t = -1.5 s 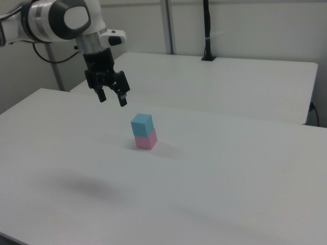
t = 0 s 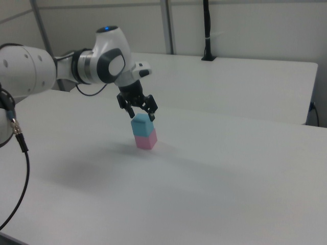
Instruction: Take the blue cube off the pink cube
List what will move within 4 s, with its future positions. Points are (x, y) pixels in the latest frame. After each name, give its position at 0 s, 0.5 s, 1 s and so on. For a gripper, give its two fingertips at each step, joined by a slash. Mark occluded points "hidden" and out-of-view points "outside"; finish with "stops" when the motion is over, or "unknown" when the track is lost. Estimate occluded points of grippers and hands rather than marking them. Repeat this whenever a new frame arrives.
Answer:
blue cube: (143, 125) (143, 125) (137, 123) (123, 119) (110, 114) (100, 118) (94, 129) stops
gripper: (153, 120)/(135, 118) (155, 118)/(137, 115) (154, 119)/(139, 118) (150, 119)/(140, 119) (124, 107)/(114, 107) (97, 116)/(89, 116) (101, 124)/(92, 124) (106, 103)/(90, 102) (116, 100)/(100, 95)

